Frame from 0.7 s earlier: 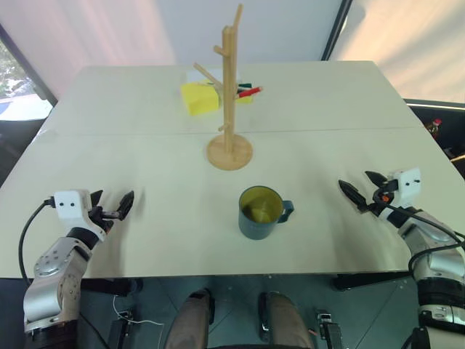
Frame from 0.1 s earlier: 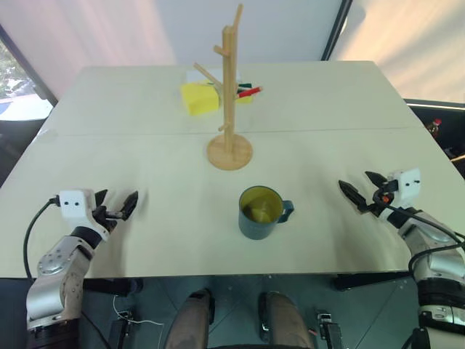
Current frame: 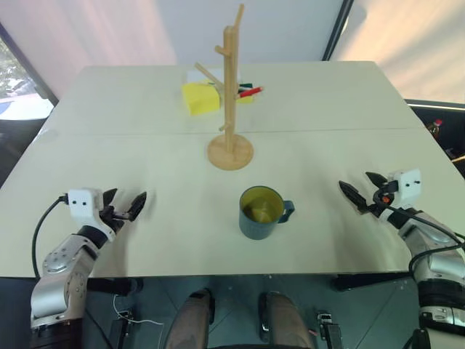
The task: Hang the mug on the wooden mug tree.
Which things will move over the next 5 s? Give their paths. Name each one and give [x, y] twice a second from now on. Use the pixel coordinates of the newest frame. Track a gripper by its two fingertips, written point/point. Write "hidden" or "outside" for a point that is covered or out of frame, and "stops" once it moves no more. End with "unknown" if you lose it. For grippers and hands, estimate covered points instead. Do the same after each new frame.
blue-grey mug with yellow-green interior: [262, 212] [262, 212] [262, 212] [262, 212] [264, 213] [263, 199] [243, 161] [240, 133] [250, 117] [235, 111] [237, 116]
left gripper: [118, 188]/[146, 192] [153, 196]/[175, 213] [189, 204]/[203, 235] [217, 210]/[226, 251] [216, 208]/[225, 248] [201, 195]/[214, 231] [177, 167]/[196, 197] [174, 151]/[196, 180] [179, 147]/[202, 176] [180, 148]/[203, 177] [177, 139]/[201, 168]
right gripper: [339, 181]/[365, 172] [318, 196]/[343, 183] [297, 211]/[321, 194] [278, 221]/[302, 201] [279, 215]/[294, 200] [278, 187]/[282, 182] [257, 140]/[260, 134] [253, 113]/[256, 107] [264, 98]/[267, 93] [248, 93]/[250, 88] [250, 97]/[259, 80]

